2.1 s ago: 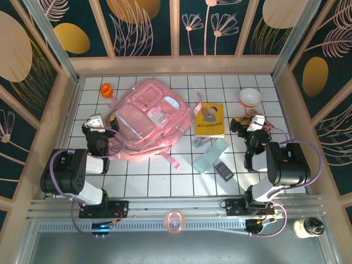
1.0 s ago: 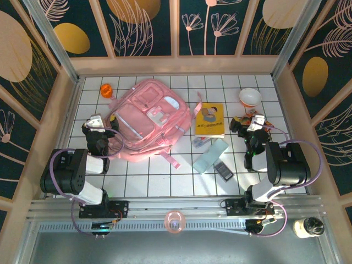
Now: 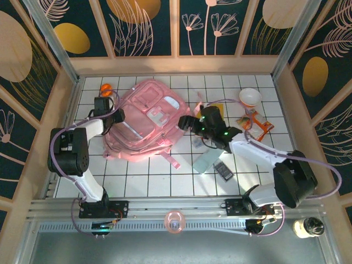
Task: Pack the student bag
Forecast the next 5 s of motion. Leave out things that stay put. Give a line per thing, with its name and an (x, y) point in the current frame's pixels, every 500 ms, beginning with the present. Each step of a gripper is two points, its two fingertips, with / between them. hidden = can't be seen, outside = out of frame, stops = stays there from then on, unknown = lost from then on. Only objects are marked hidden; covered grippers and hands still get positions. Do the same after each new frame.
pink backpack: (147, 121) (147, 128) (143, 131) stops
robot's left gripper: (116, 115)/(121, 114) (120, 133)/(124, 132) (129, 143)/(133, 141) (122, 122)/(131, 122) (127, 117)/(135, 125) (131, 144)/(133, 156) (132, 144)/(133, 156) (134, 148)/(134, 151) (135, 135)/(135, 135) (132, 127)/(132, 127) (131, 128)/(131, 128)
robot's right gripper: (181, 121)/(196, 126) (167, 135)/(181, 140) (161, 129)/(174, 134) (171, 118)/(186, 122) (186, 124)/(201, 126) (185, 124)/(200, 125) (182, 126)/(197, 127) (182, 127)/(197, 128) (182, 135)/(196, 132) (179, 144)/(190, 137) (177, 143)/(182, 137)

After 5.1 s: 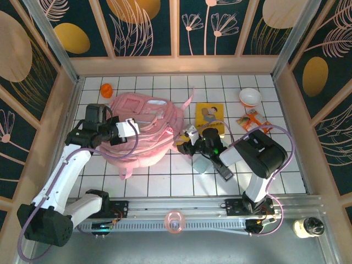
pink backpack: (142, 130) (142, 130) (142, 130) (142, 130) (143, 129) (144, 128) (144, 128) (145, 127) (144, 126) (142, 122) (132, 129)
robot's right gripper: (176, 143)/(181, 138) (179, 139)/(180, 137) (176, 140)/(183, 131) (178, 136)/(178, 135) (178, 138)/(178, 137) (174, 143)/(174, 141) (172, 141)/(172, 141) (160, 150)/(160, 150) (150, 154)/(150, 153) (161, 141)/(161, 141) (167, 140)/(167, 140)

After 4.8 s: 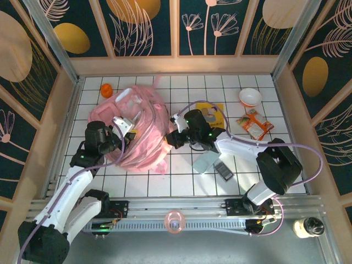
pink backpack: (133, 128) (131, 130) (131, 131) (131, 129) (131, 128) (133, 127) (137, 128) (141, 129) (142, 127) (140, 126) (138, 126)
robot's left gripper: (135, 129)/(135, 129) (135, 128)/(140, 132) (135, 125)/(146, 134) (140, 127)/(146, 132) (140, 124)/(140, 124) (138, 124)/(138, 124) (139, 120)/(139, 120) (147, 123)/(147, 124) (138, 109)/(144, 113) (129, 128)/(134, 128) (135, 146)/(139, 145)
robot's right gripper: (166, 139)/(166, 139) (169, 141)/(169, 141) (170, 141)/(170, 141) (170, 139)/(170, 139) (165, 143)/(166, 142) (162, 144)/(162, 144) (151, 152)/(159, 149) (165, 132)/(172, 138) (162, 126)/(162, 126) (159, 127)/(159, 127) (154, 126)/(154, 126)

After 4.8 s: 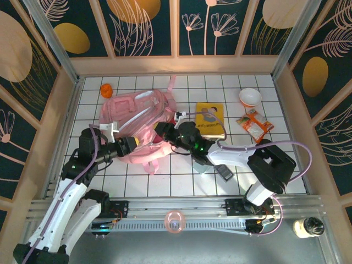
pink backpack: (139, 126) (136, 125) (135, 125) (133, 123) (134, 125) (137, 125) (141, 124) (145, 121) (149, 120) (152, 118) (160, 119)
robot's left gripper: (133, 141)/(137, 140) (140, 152)/(144, 151) (141, 150)/(146, 148) (136, 148)/(138, 148) (137, 147)/(137, 147) (141, 154)/(141, 154) (126, 148)/(127, 148) (132, 141)/(132, 141) (145, 141)/(145, 141) (145, 145)/(145, 145) (132, 134)/(132, 134)
robot's right gripper: (155, 126)/(155, 126) (152, 126)/(152, 126) (146, 128)/(146, 128) (139, 128)/(139, 128) (146, 130)/(146, 130) (150, 133)/(150, 133) (153, 125)/(153, 125) (152, 119)/(156, 123) (153, 126)/(153, 126) (162, 126)/(162, 126) (174, 113)/(174, 113)

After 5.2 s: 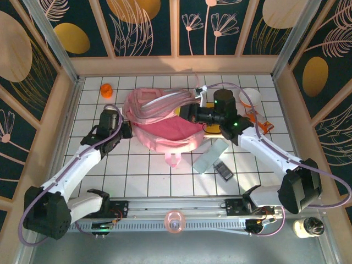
pink backpack: (164, 119) (165, 125) (161, 128) (151, 131) (143, 127) (142, 124) stops
yellow book: (210, 120) (210, 120) (210, 120) (210, 120) (210, 120) (210, 120) (210, 120) (210, 120) (211, 119) (212, 118) (208, 107)
robot's left gripper: (127, 126)/(128, 126) (122, 117)/(134, 117) (139, 110)/(151, 125) (140, 117)/(141, 117) (127, 123)/(131, 127) (116, 126)/(129, 135) (141, 111)/(153, 113) (179, 107)/(189, 106) (189, 121)/(197, 119) (200, 120)/(204, 119) (201, 111)/(202, 111)
robot's right gripper: (176, 112)/(176, 112) (175, 109)/(175, 109) (156, 115)/(156, 115) (147, 115)/(147, 115) (141, 124)/(142, 124) (154, 144)/(162, 148) (194, 120)/(202, 125) (223, 117)/(232, 121) (224, 129)/(226, 129) (223, 129)/(224, 129) (228, 108)/(233, 111)

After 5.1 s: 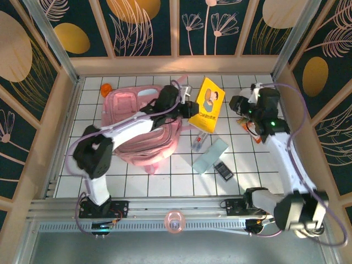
yellow book: (207, 105) (194, 98) (188, 103) (189, 105) (191, 106) (189, 114) (180, 133) (180, 138) (190, 131) (205, 114) (214, 115)
robot's left gripper: (197, 107)/(199, 108) (175, 108)/(176, 109) (171, 112)/(172, 113) (173, 112)/(173, 113) (166, 107)/(172, 115) (152, 115)/(162, 134) (157, 127)/(162, 142) (162, 139)/(162, 141) (168, 134)/(168, 136) (156, 115)/(164, 131) (144, 128)/(153, 142)
robot's right gripper: (232, 100)/(238, 103) (224, 103)/(233, 101) (195, 116)/(202, 110) (191, 125)/(193, 117) (201, 120)/(202, 118) (194, 130)/(196, 128) (190, 143)/(190, 140) (203, 132)/(210, 117) (203, 141)/(207, 126) (211, 124)/(212, 123) (222, 120)/(224, 121)

